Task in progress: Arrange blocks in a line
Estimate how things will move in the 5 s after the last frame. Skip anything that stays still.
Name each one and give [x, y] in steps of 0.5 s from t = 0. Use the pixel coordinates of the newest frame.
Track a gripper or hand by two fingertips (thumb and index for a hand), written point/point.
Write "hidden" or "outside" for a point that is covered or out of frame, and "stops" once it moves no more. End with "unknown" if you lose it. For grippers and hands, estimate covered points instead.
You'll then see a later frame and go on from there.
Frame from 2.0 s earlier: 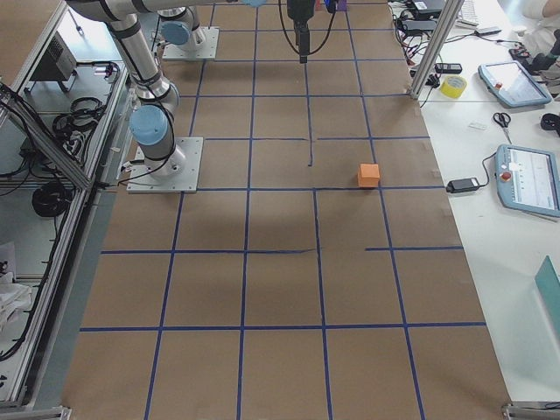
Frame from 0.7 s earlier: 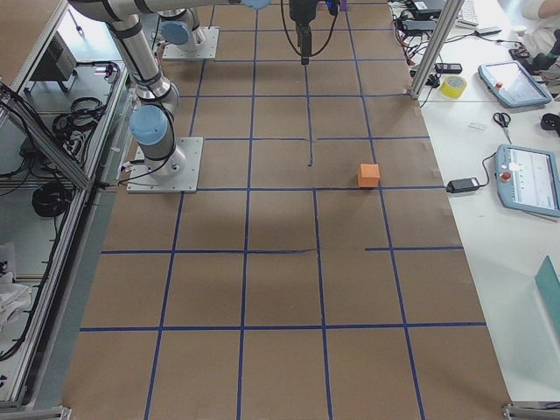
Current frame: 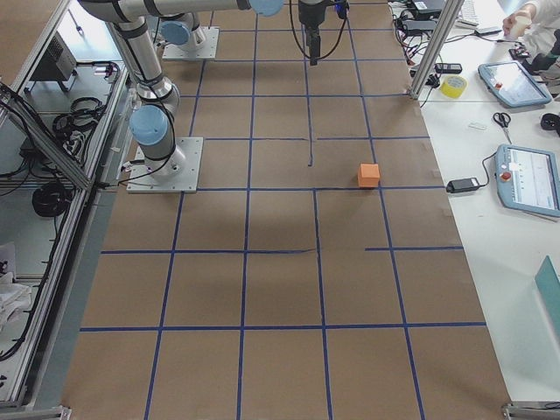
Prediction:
orange block: [368, 175] [368, 175] [368, 175] [368, 175] [368, 175] [368, 162] [368, 138] [367, 113] [347, 84] [342, 83] [337, 82]
bystander's hand: [509, 30]/[505, 34] [517, 29]/[516, 33] [524, 28]/[527, 33] [525, 28]/[528, 31] [520, 27]/[518, 28] [518, 27]/[513, 27] stops
robot's right gripper: [309, 46]/[313, 64] [337, 76]/[341, 95] [370, 125]/[374, 145] [376, 153]/[379, 172] [370, 163]/[373, 182] [368, 170]/[369, 184] [374, 155]/[376, 166] [366, 110]/[370, 120] [344, 80]/[347, 89] [334, 76]/[336, 84] [334, 78]/[336, 86]

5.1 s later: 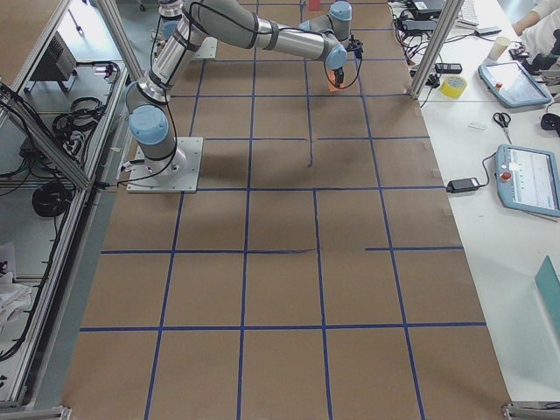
robot's left gripper: outside outside outside outside outside outside outside outside outside/[324, 10] [331, 29]/[335, 41] [341, 48]/[345, 60]
robot's right gripper: [334, 78]/[336, 86] [334, 81]/[337, 89] [334, 82]/[336, 90] [336, 74]/[339, 88] [346, 74]/[348, 89] [346, 72]/[349, 90] [316, 48]/[318, 66] [306, 50]/[308, 68] stops

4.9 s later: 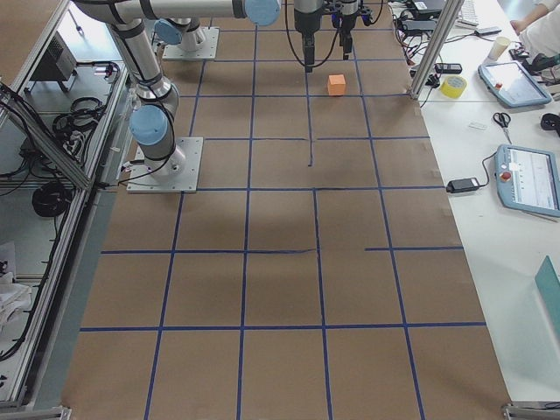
orange block: [337, 85] [337, 85] [337, 85] [336, 84] [334, 82] [332, 79] [337, 58] [340, 25] [338, 4] hidden hidden
robot's left gripper: [340, 45]/[344, 57] [344, 64]/[349, 76] [342, 74]/[345, 87] [337, 77]/[340, 91] [335, 79]/[337, 90] [332, 77]/[334, 85] [333, 62]/[337, 69] [335, 25]/[339, 32] [333, 3]/[335, 10] outside outside

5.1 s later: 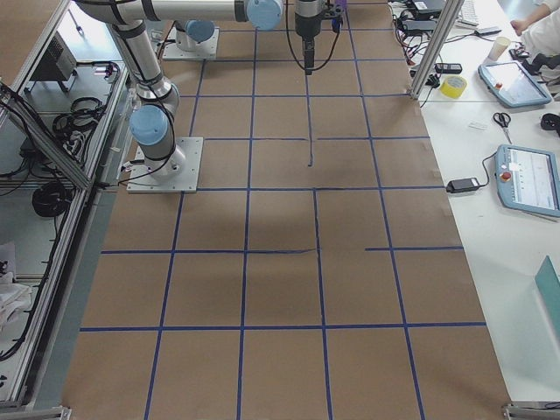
robot's left gripper: outside outside outside outside/[328, 0] [325, 0]/[325, 5] [325, 3]/[325, 8] stops

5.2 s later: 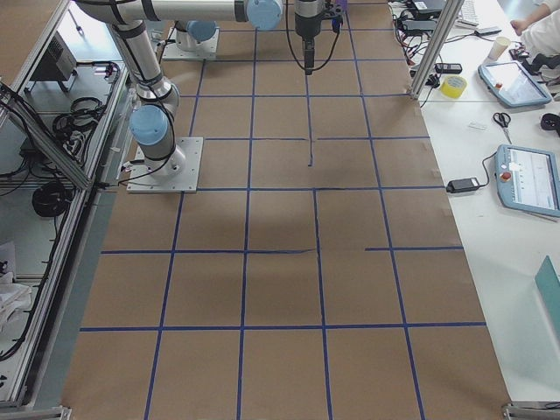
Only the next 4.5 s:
robot's left gripper: [323, 4]/[323, 8] [323, 3]/[323, 8] outside/[324, 6] outside outside outside outside outside outside outside

